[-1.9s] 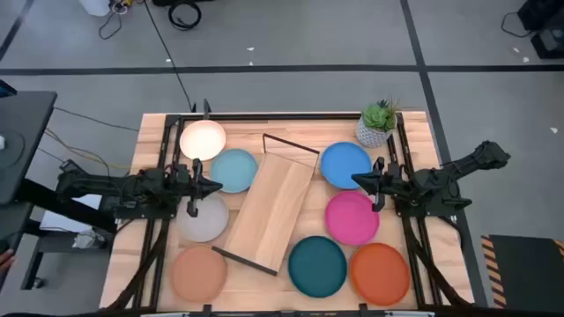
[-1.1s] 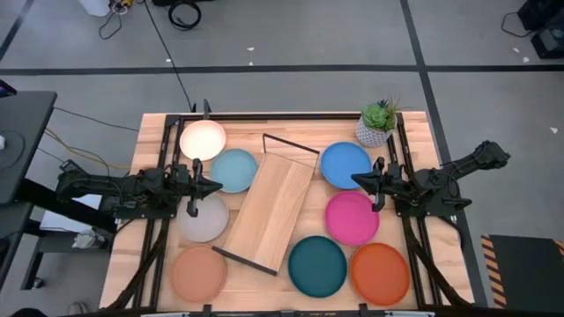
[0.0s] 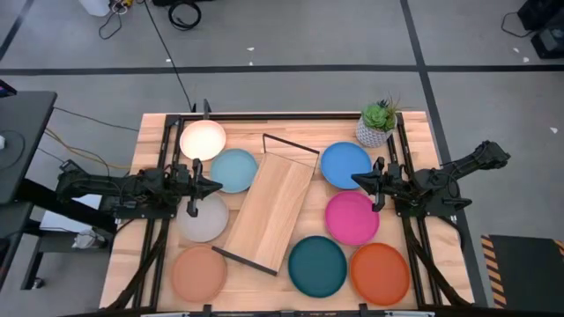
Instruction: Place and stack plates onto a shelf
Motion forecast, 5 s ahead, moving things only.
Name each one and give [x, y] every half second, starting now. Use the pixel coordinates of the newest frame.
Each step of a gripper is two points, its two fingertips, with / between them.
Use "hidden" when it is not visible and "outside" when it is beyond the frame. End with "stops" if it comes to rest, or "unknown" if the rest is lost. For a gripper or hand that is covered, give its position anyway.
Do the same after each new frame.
blue plate: [345, 165] [345, 165] [345, 165] [345, 165] [345, 165] [345, 165] [346, 165] [346, 165] [336, 184] [297, 193] [288, 180]
robot's right gripper: [351, 176]/[351, 176] [351, 176]/[351, 176] [359, 168]/[359, 168] [349, 167]/[349, 166] [341, 183]/[343, 180] [330, 187]/[334, 179] [332, 186]/[334, 180] [337, 185]/[337, 184] [332, 205]/[332, 204] [303, 224]/[303, 223] [296, 200]/[296, 199]

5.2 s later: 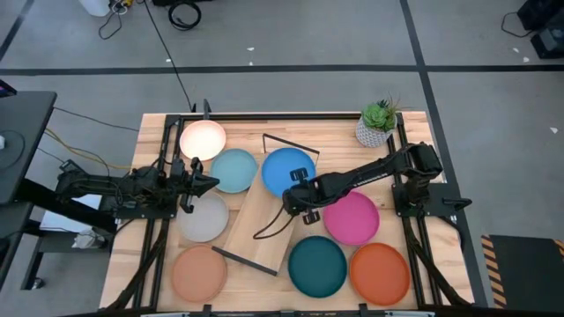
pink plate: [352, 217] [352, 217] [352, 217] [352, 217] [352, 217] [352, 217] [352, 215] [343, 206] [310, 202] [280, 208] [276, 201]
robot's right gripper: [296, 198]/[295, 196] [295, 203]/[294, 195] [297, 214]/[296, 202] [311, 232]/[311, 220] [334, 246]/[336, 234] [348, 251]/[350, 240] [354, 244]/[355, 240] [350, 233]/[350, 232] [324, 225]/[324, 224] [297, 240]/[296, 239] [300, 214]/[300, 214]

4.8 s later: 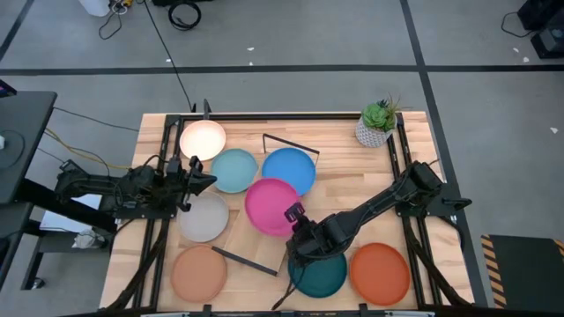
pink plate: [273, 206] [279, 193] [285, 180] [288, 172] stops
dark teal plate: [317, 266] [317, 266] [317, 266] [317, 266] [317, 266] [317, 266] [317, 266] [317, 263] [322, 244] [334, 211] [307, 184]
robot's right gripper: [295, 228]/[294, 227] [302, 203]/[301, 201] [301, 199]/[299, 193] [309, 245]/[308, 236] [323, 240]/[323, 230] [317, 269]/[313, 258] [326, 300]/[322, 289] [327, 301]/[323, 292] [335, 271]/[335, 271] [348, 240]/[348, 240] [318, 213]/[318, 213]

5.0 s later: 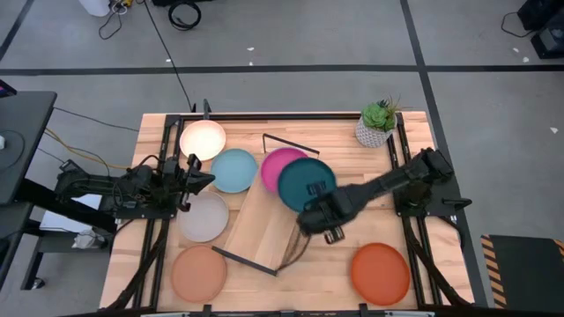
dark teal plate: [307, 184] [291, 171] stops
dark orange plate: [380, 274] [380, 274] [380, 274] [380, 274] [380, 274] [380, 274] [379, 274] [377, 272] [369, 252] [338, 218] [308, 183]
robot's right gripper: [318, 213]/[318, 213] [301, 194]/[300, 192] [295, 203]/[294, 198] [331, 253]/[329, 248] [349, 264]/[346, 256] [357, 278]/[359, 270] [348, 296]/[356, 286] [351, 298]/[356, 291] [362, 275]/[362, 275] [340, 243]/[340, 242] [321, 214]/[321, 214]

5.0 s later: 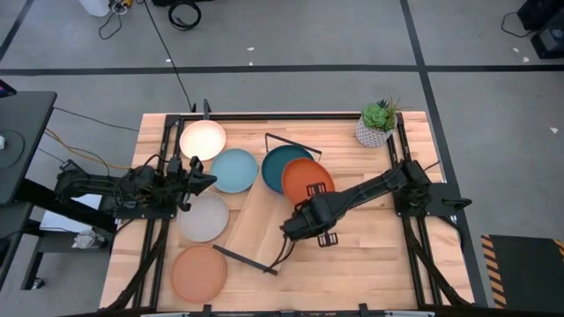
dark orange plate: [308, 183] [293, 167] [289, 165] stops
robot's left gripper: [217, 178]/[217, 179] [217, 178]/[217, 179] [217, 178]/[217, 179] [217, 178]/[217, 179] [217, 178]/[216, 178] [213, 172]/[213, 173] [220, 160]/[220, 161] [229, 186]/[229, 186] [232, 183]/[232, 184] [229, 192]/[230, 198] [228, 196]/[228, 197]
robot's right gripper: [321, 214]/[321, 214] [305, 193]/[305, 193] [304, 192]/[303, 187] [306, 197]/[306, 191] [316, 211]/[316, 205] [312, 203]/[313, 197] [319, 203]/[319, 197] [322, 204]/[322, 198] [322, 209]/[322, 204] stops

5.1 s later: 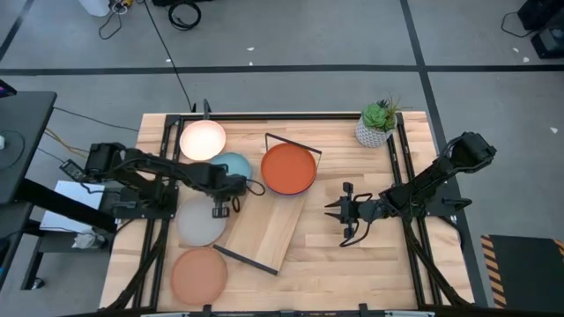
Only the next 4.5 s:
light teal plate: [229, 173] [230, 192] [241, 211] [252, 218] [263, 223] stops
robot's left gripper: [228, 195]/[228, 195] [245, 196]/[246, 197] [266, 226]/[267, 227] [273, 232]/[273, 232] [280, 231]/[283, 236] [254, 217]/[258, 224] [241, 204]/[245, 211] [212, 175]/[218, 179] [214, 156]/[219, 160] [212, 154]/[216, 159]

